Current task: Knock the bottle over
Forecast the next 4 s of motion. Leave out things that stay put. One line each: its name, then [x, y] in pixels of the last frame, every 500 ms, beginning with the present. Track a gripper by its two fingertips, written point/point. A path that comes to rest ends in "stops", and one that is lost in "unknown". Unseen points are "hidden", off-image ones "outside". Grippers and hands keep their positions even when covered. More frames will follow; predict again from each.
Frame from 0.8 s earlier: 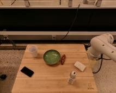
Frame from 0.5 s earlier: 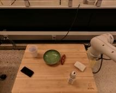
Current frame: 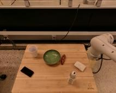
robot's right gripper: [89, 68]/[86, 54] [89, 68]/[86, 54] [89, 69]/[86, 56] [89, 71]/[86, 58] [89, 74]/[86, 60] [88, 76]/[84, 62] [84, 78]/[80, 65] [81, 79]/[77, 68] [76, 80]/[72, 69]

